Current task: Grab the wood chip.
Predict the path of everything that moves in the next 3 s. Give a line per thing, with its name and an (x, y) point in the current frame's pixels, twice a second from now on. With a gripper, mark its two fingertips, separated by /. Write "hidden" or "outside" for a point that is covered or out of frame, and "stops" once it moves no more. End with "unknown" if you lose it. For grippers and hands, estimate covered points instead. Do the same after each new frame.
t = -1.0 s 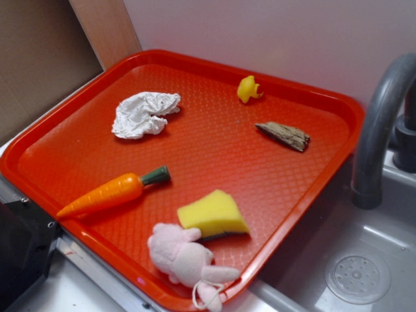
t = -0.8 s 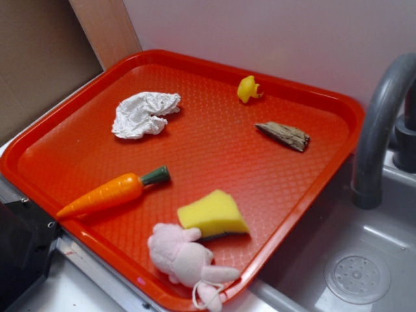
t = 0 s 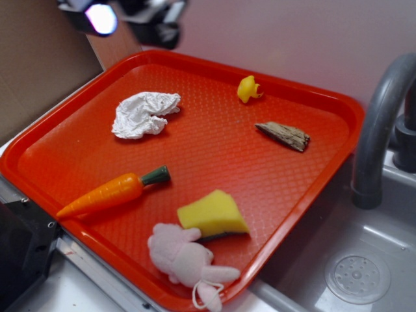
brown wood chip: (285, 135) (285, 135) (285, 135) (281, 132) (262, 113) (243, 95) (231, 84)
robot's right gripper: (90, 29)/(130, 42) (190, 71)/(251, 67) (248, 116)/(306, 96) (255, 147)/(305, 125) (271, 155)/(312, 136) (261, 137)/(290, 127) (216, 74)/(245, 74)

